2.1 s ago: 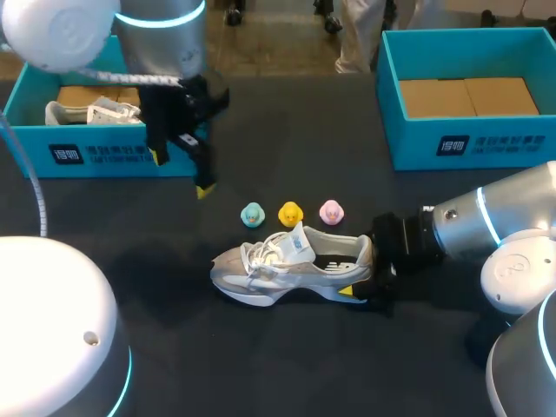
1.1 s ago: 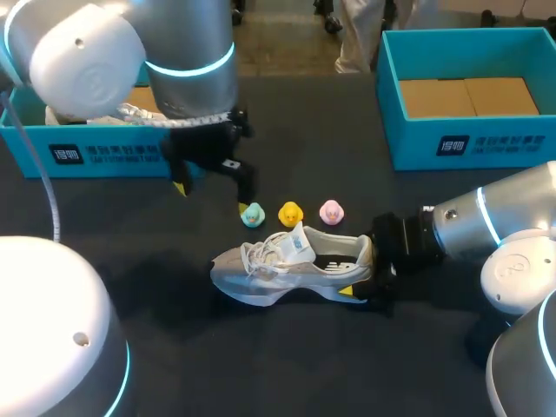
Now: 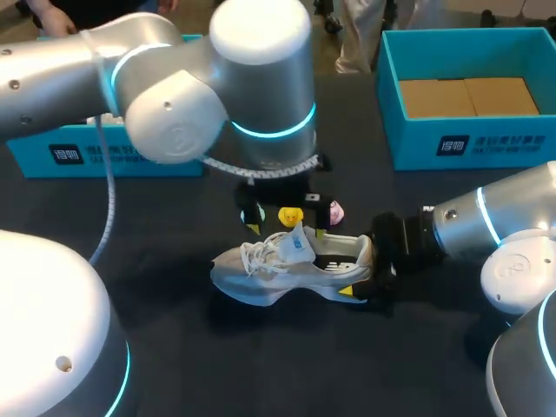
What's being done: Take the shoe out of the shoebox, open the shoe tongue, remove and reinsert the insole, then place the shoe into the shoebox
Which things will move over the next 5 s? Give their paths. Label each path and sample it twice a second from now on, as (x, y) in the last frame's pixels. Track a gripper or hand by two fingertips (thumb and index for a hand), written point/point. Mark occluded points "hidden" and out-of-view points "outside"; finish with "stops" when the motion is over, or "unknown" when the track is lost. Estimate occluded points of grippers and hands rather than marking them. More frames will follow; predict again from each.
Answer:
hand on the left: (76, 32)/(66, 42) (66, 31)/(57, 41) (69, 29)/(59, 39) (63, 23)/(52, 31) (61, 22)/(50, 30) (63, 28)/(54, 36) (67, 32)/(57, 41) (83, 33)/(74, 43) (76, 32)/(68, 40) (69, 31)/(62, 37) (67, 33)/(58, 41)
hand on the right: (161, 10)/(170, 11) (163, 12)/(173, 13) (165, 13)/(175, 14) (165, 10)/(175, 11) (165, 10)/(175, 11) (162, 11)/(172, 12) (161, 10)/(169, 11) outside outside outside (186, 10)/(191, 13)
robot's left gripper: (265, 229)/(315, 232) (282, 240)/(331, 245) (278, 249)/(326, 255) (268, 252)/(315, 258) (262, 252)/(299, 257) (274, 253)/(277, 253) (254, 251)/(254, 251) (225, 260)/(240, 261) (199, 269)/(222, 269) (197, 269)/(222, 267) (200, 240)/(248, 246)

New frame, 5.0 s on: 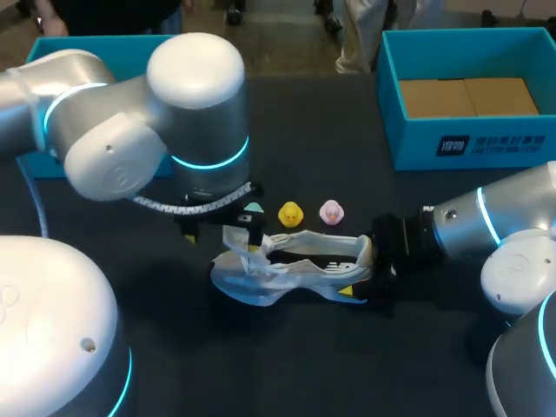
teal rubber duck: (253, 215) hidden (253, 215) (254, 214) (261, 210) (275, 193) (281, 189) (283, 187) hidden hidden hidden
yellow rubber duck: (290, 215) (290, 215) (290, 215) (290, 214) (295, 207) (321, 185) hidden hidden hidden (359, 191) (356, 191)
hand on the left: (67, 33)/(58, 41) (49, 38)/(42, 47) outside (241, 184)/(231, 200) (260, 202)/(252, 218) (270, 183)/(265, 203) (278, 180)/(275, 199) (278, 177)/(275, 196) (295, 197)/(290, 213) outside outside
hand on the right: (186, 10)/(191, 13) (232, 36)/(242, 41) (272, 117)/(288, 123) (298, 185)/(304, 201) (297, 200)/(307, 214) (318, 177)/(332, 193) (325, 169)/(338, 177) (337, 172)/(348, 178) (349, 187)/(374, 203) (347, 186)/(371, 197) (346, 185)/(367, 197)
robot's left gripper: (200, 240)/(248, 246) (227, 199)/(268, 220) (272, 192)/(292, 220) (297, 213)/(297, 217) (296, 218)/(296, 218) (302, 223)/(302, 223) (318, 237)/(318, 237) (323, 254)/(323, 254) (324, 257)/(324, 257) (326, 262)/(326, 262) (324, 271)/(324, 271)

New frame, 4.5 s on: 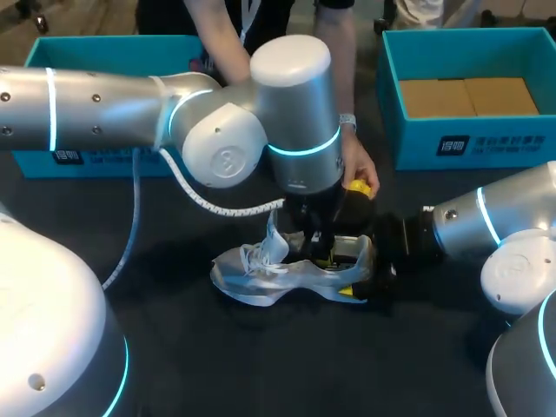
yellow rubber duck: (359, 191) (356, 191) (353, 191) hidden (311, 12) hidden hidden hidden hidden hidden hidden
hand on the right: (347, 186)/(371, 197) (346, 185)/(367, 197) (345, 183)/(362, 197) (335, 175)/(348, 184) (299, 8)/(320, 23) outside outside outside outside outside outside
robot's left gripper: (326, 262)/(326, 262) (324, 271)/(324, 271) (326, 265)/(321, 280) (327, 263)/(321, 278) (324, 266)/(324, 266) (319, 264)/(319, 264) (309, 258)/(309, 258) (324, 266)/(323, 269) (333, 266)/(326, 277) (330, 271)/(321, 285) (330, 272)/(324, 283)

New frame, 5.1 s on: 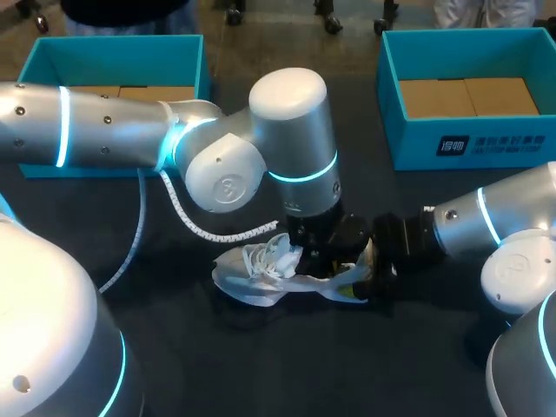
blue and black insole: (301, 268) (301, 266) (302, 263) (303, 258) (304, 253) (304, 251) (305, 252) (305, 251) (305, 251) (306, 250) (311, 243)
robot's left gripper: (328, 272)/(323, 282) (323, 271)/(323, 271) (318, 265)/(318, 265) (315, 253)/(315, 253) (307, 245)/(307, 245) (325, 241)/(325, 241) (337, 237)/(329, 251) (332, 237)/(324, 258) (335, 230)/(328, 251) (341, 237)/(338, 247) (346, 235)/(345, 236)

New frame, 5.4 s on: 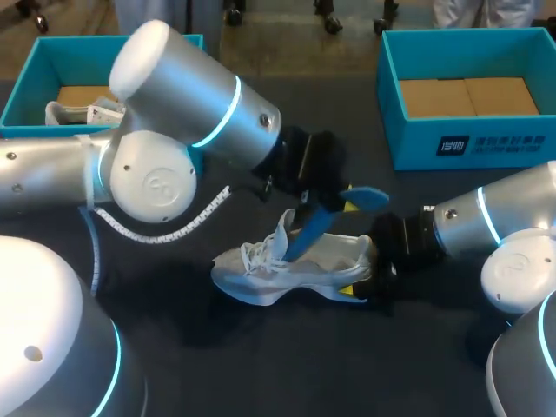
blue and black insole: (320, 226) (347, 189) (361, 164) (366, 146) (369, 132) (389, 120) (387, 130) (361, 146) (347, 155) stops
robot's left gripper: (354, 207)/(354, 208) (386, 171)/(386, 172) (394, 133)/(393, 135) (390, 110)/(389, 111) (390, 109)/(390, 110) (414, 72)/(414, 73) (407, 70)/(407, 70) (381, 89)/(381, 89) (357, 97)/(357, 96) stops

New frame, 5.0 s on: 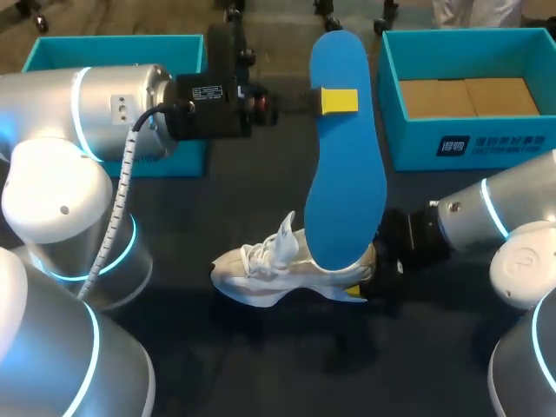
robot's right gripper: (347, 293)/(346, 254) (353, 281)/(350, 241) (351, 277)/(351, 236) (350, 275)/(348, 234) (345, 270)/(342, 229) (342, 271)/(341, 230) (342, 271)/(342, 229) (341, 252)/(340, 211) (334, 259)/(331, 220) (325, 264)/(322, 226) (320, 256)/(319, 245)

